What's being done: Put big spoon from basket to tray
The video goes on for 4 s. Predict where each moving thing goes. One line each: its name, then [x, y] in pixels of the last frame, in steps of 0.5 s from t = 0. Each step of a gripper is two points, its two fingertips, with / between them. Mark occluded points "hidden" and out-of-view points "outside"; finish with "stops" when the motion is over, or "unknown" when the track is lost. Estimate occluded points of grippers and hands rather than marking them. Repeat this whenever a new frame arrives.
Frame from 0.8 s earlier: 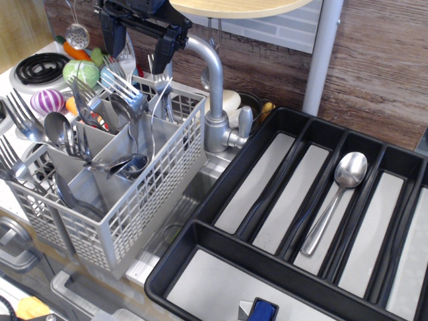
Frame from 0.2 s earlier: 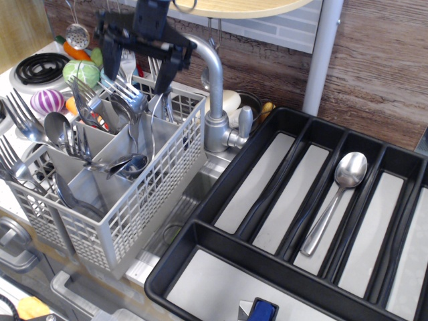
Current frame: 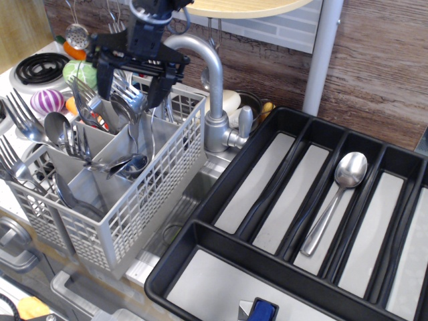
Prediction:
big silver spoon: [132, 140] [132, 140] [133, 137] [133, 130] [133, 123] [160, 50] [226, 56] [297, 95] [327, 140]
black robot gripper: [104, 98]/[151, 107] [103, 109]/[149, 112] [106, 111]/[144, 110] [113, 101]/[135, 99] [120, 91]/[127, 88] outside [264, 11]/[271, 8] [307, 41]/[318, 38] [336, 96]/[348, 92]

